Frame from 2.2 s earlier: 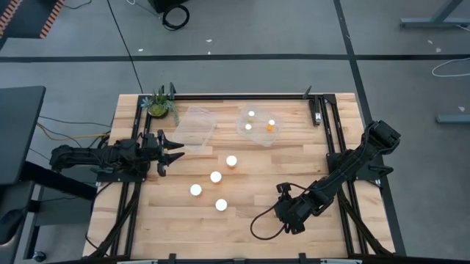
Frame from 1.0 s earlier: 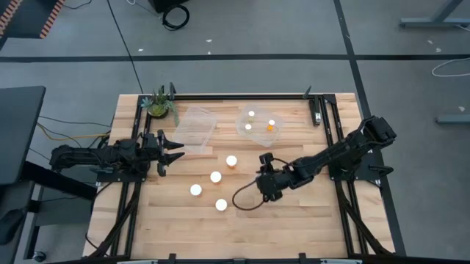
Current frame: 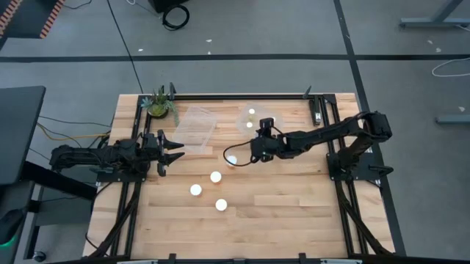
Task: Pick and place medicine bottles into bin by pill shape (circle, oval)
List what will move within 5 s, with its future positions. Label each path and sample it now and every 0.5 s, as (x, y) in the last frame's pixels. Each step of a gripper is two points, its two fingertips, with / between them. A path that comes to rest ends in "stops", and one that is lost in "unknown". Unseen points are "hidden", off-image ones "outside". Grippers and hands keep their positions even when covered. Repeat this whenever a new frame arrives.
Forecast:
robot's right gripper: (257, 137)/(257, 131) (258, 133)/(258, 127) (258, 135)/(258, 129) (262, 126)/(264, 121) (265, 129)/(269, 125) (266, 131)/(269, 127) (265, 131)/(270, 126) (262, 128)/(266, 122) (259, 125)/(263, 118) (270, 126)/(272, 119) (277, 138)/(277, 134)

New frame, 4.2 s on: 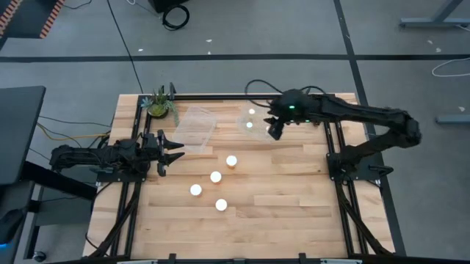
robot's right gripper: (264, 121)/(268, 114) (274, 130)/(276, 125) (275, 146)/(276, 142) (282, 153)/(282, 152) (283, 161)/(283, 161) stops

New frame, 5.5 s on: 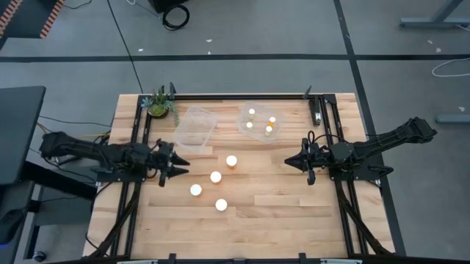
robot's left gripper: (190, 165)/(189, 171) (192, 170)/(191, 177) (191, 175)/(191, 183) (193, 178)/(193, 186) (197, 179)/(197, 189) (200, 183)/(198, 196) (198, 183)/(197, 196) (197, 181)/(196, 198) (197, 183)/(196, 199) (199, 184)/(198, 200) (200, 186)/(199, 199)

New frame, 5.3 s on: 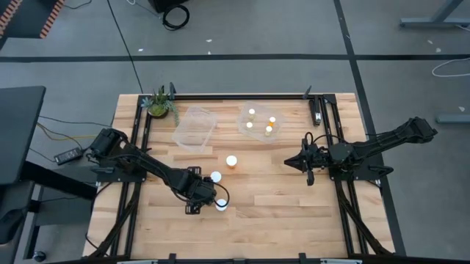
robot's left gripper: (199, 188)/(199, 197) (194, 183)/(193, 193) (200, 170)/(199, 180) (210, 149)/(209, 160) (210, 130)/(210, 141) (202, 115)/(204, 124) (200, 115)/(201, 124) (198, 114)/(199, 123) (197, 113)/(199, 124) (197, 109)/(199, 120) (213, 130)/(213, 141)

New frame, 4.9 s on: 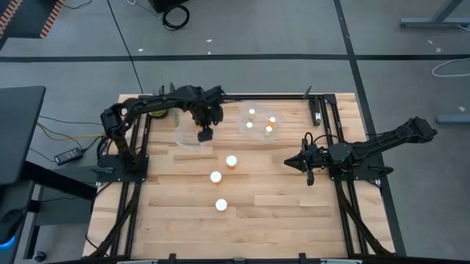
large orange medicine bottle with white cap: (231, 162) (231, 162) (231, 162) hidden hidden hidden hidden hidden hidden (228, 131) (217, 122)
robot's left gripper: (211, 126)/(211, 137) (224, 144)/(222, 156) (236, 153)/(232, 166) (238, 153)/(232, 169) (238, 154)/(229, 168) (237, 155)/(229, 167) (235, 156)/(229, 166) (235, 154)/(229, 163) (232, 147)/(228, 156) (230, 130)/(226, 139) (214, 114)/(213, 124)

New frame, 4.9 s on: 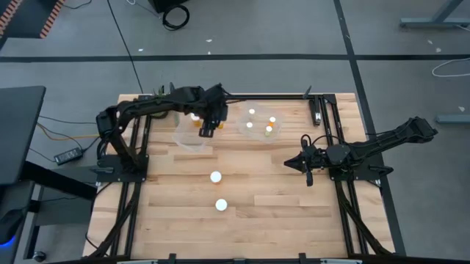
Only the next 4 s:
large orange medicine bottle with white cap: (219, 122) (208, 120) (205, 122) (204, 127) (206, 127) (206, 127) hidden hidden hidden
robot's left gripper: (218, 115)/(217, 125) (206, 113)/(206, 122) (204, 117)/(203, 126) (204, 122)/(203, 130) (206, 120)/(205, 129) (205, 118)/(205, 129) (204, 115)/(203, 126) (201, 114)/(200, 125) (208, 130)/(207, 141)

